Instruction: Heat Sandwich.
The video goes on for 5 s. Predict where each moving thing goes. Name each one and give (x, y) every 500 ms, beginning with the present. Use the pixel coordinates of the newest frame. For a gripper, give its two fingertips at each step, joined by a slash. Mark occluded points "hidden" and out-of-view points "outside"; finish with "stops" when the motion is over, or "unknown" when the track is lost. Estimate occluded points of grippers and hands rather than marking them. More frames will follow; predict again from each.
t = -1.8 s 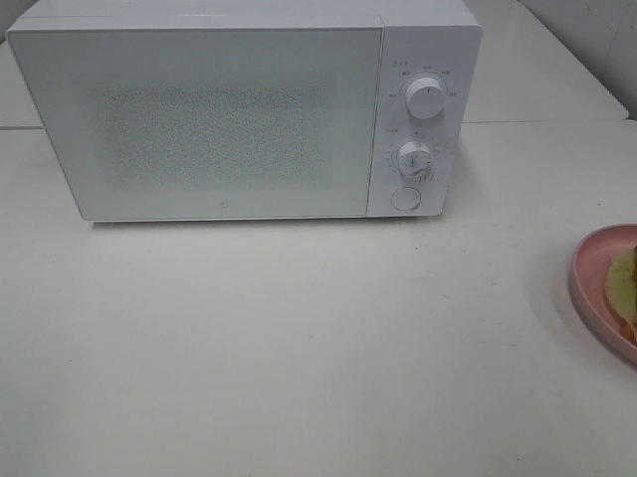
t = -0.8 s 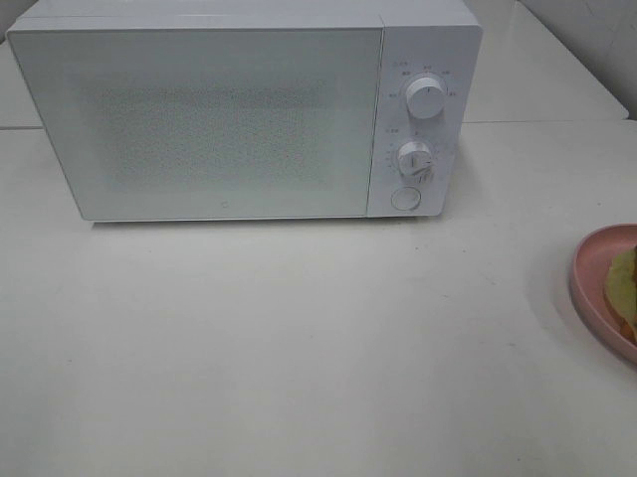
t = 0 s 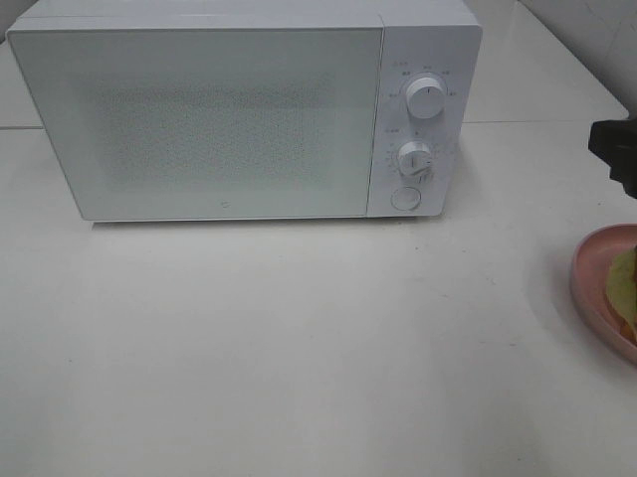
black robot gripper: (629, 149)/(635, 149) (592, 147)/(600, 147) (555, 145)/(563, 145) (470, 182)/(478, 182) (434, 225)/(442, 225) (432, 227)/(440, 227) (436, 225)/(441, 230) (440, 226)/(440, 233) (438, 231)/(438, 237) (432, 232)/(432, 238) (415, 218)/(415, 224)

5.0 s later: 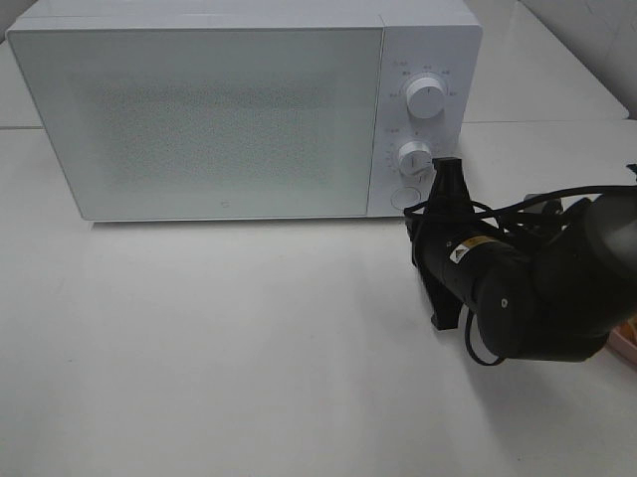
white microwave door: (204, 124) (204, 124) (204, 124) (204, 124) (204, 125) (175, 160) (128, 211) (97, 231) stops
black robot gripper: (415, 218)/(415, 224) (410, 209)/(410, 215) (408, 199)/(408, 205) (404, 196)/(404, 202) (401, 195)/(401, 201) (400, 195)/(400, 201) (400, 195)/(400, 201) (401, 194)/(401, 200) (403, 196)/(403, 202) (396, 217)/(397, 223) (389, 237)/(392, 242)

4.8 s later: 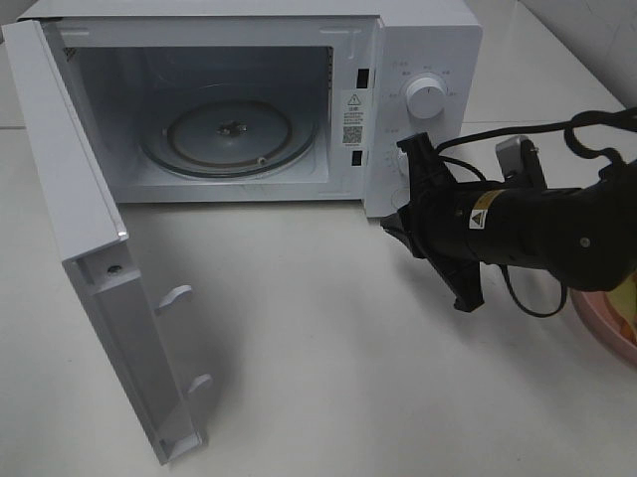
black robot gripper: (381, 221)/(383, 226) (407, 244)/(412, 248) (455, 250)/(461, 252) (520, 272)/(526, 272) (544, 279)/(574, 275) (541, 276)/(609, 265) (536, 280)/(634, 263) (526, 306)/(618, 291) (526, 320)/(605, 305) (550, 317)/(594, 303) (574, 314)/(588, 303)

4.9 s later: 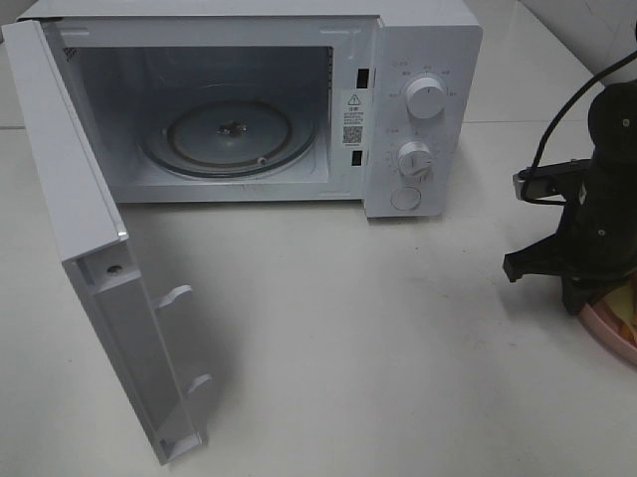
pink plate with sandwich: (635, 296) (635, 293) (635, 290) (635, 294) (635, 298) (635, 302) (585, 298) (533, 294) (483, 288) (438, 279) (411, 269)
black robot gripper: (573, 315)/(587, 304) (576, 312)/(590, 301) (580, 309)/(594, 298) (589, 325)/(602, 315) (598, 342)/(609, 331) (607, 358)/(617, 348) (572, 365)/(579, 353) (537, 372)/(541, 359) (502, 372)/(504, 358) (471, 362)/(473, 348) (464, 343)/(468, 329)

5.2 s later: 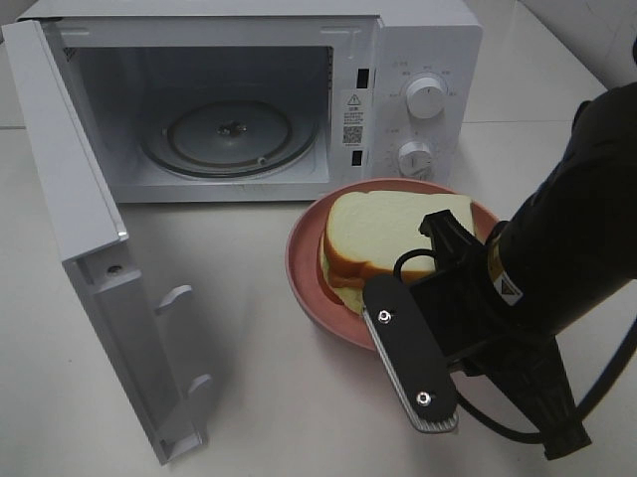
pink plate with sandwich: (400, 265) (367, 249) (334, 234) (301, 218) (289, 200) (259, 197) (236, 191) (231, 163) (222, 152) (225, 139) (237, 126)
black robot gripper: (461, 335)/(466, 321) (434, 314)/(439, 300) (407, 292)/(413, 279) (380, 271)/(386, 258) (356, 244)/(362, 233) (326, 237)/(332, 226) (305, 228)/(311, 216) (293, 199)/(298, 187) (275, 188)/(280, 177) (266, 176)/(270, 165) (268, 165)/(271, 154)

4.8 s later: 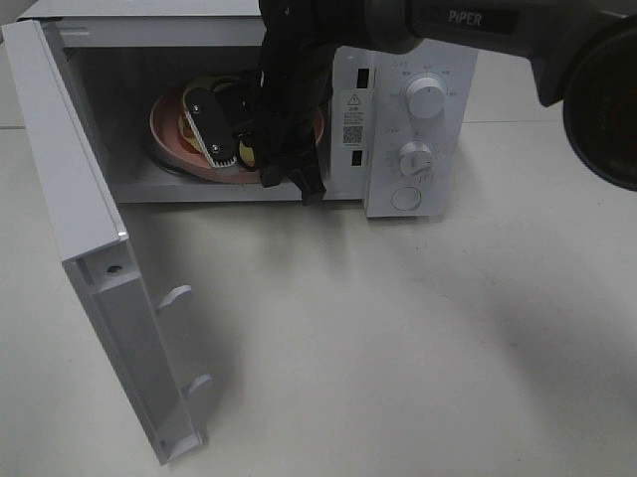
black robot gripper: (269, 169)/(272, 158) (266, 160)/(269, 149) (267, 162)/(270, 151) (264, 175)/(267, 145) (264, 183)/(266, 139) (267, 184)/(269, 131) (281, 188)/(282, 125) (304, 193)/(306, 124) (332, 207)/(343, 136) (369, 231)/(399, 153) (438, 291)/(498, 186)

